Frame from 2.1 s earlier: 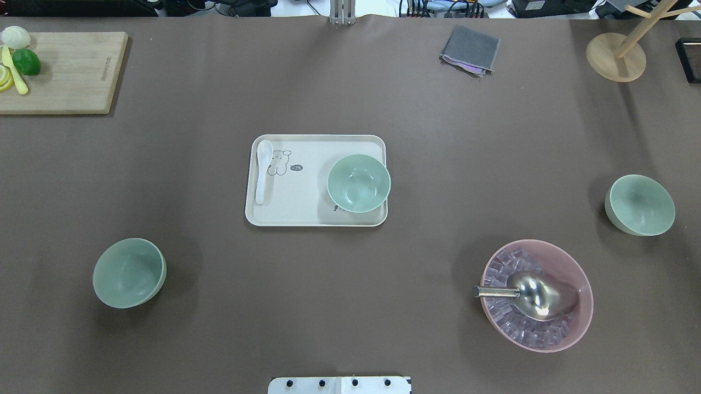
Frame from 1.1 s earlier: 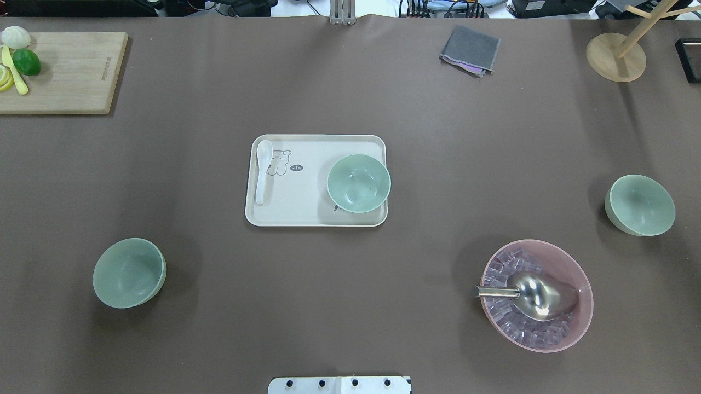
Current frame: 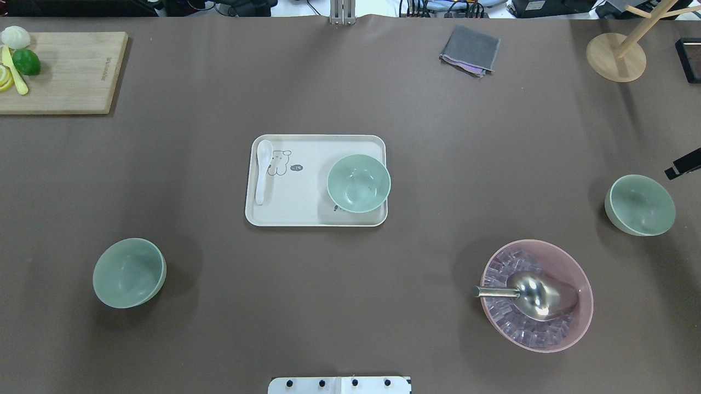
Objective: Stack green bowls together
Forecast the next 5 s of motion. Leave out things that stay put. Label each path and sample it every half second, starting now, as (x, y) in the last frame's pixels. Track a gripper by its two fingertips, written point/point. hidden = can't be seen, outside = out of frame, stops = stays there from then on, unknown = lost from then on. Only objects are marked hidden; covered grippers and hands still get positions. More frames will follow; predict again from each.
pale green bowl: (640, 205) (640, 205) (640, 205) (629, 194) (580, 156) (489, 151) (398, 146) (355, 157) (360, 183) stops
pale green bowl: (129, 273) (129, 273) (129, 273) (129, 273) (129, 273) (129, 273) (129, 273) (129, 273) (132, 273) (143, 273) (223, 233)
robot's left gripper: outside outside outside outside outside (33, 206)/(75, 200) (71, 243)/(112, 237) (78, 248)/(118, 243) (84, 258)/(124, 254) (105, 267)/(131, 266) (179, 244)/(181, 244)
robot's right gripper: (669, 174)/(700, 166) (659, 189)/(687, 182) (652, 199)/(677, 193) (657, 199)/(662, 198) (607, 148)/(608, 148) (493, 122)/(494, 123) (411, 151)/(413, 151) (386, 164)/(388, 164) (381, 159)/(407, 167) (406, 129)/(446, 143) (479, 107)/(518, 119)

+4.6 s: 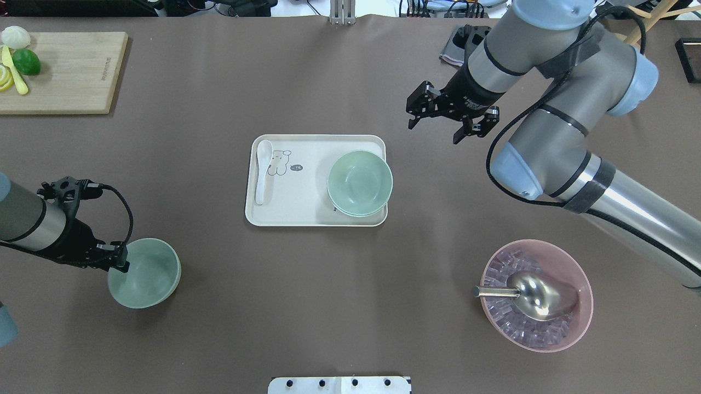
pale green bowl: (145, 273) (235, 227) (320, 189) (349, 181) (360, 183) stops
robot's left gripper: (111, 267)/(130, 266) (196, 236)/(198, 236) (287, 196)/(289, 195) (322, 187)/(324, 187) (329, 186)/(336, 184) (282, 166)/(317, 156) (118, 128)/(156, 124) outside outside outside outside
robot's right gripper: (412, 126)/(453, 139) (491, 106)/(529, 117) (550, 112)/(587, 117) (574, 119)/(611, 123) (577, 117)/(614, 122) (582, 116)/(618, 121) (623, 120)/(659, 121) (699, 136)/outside outside outside outside

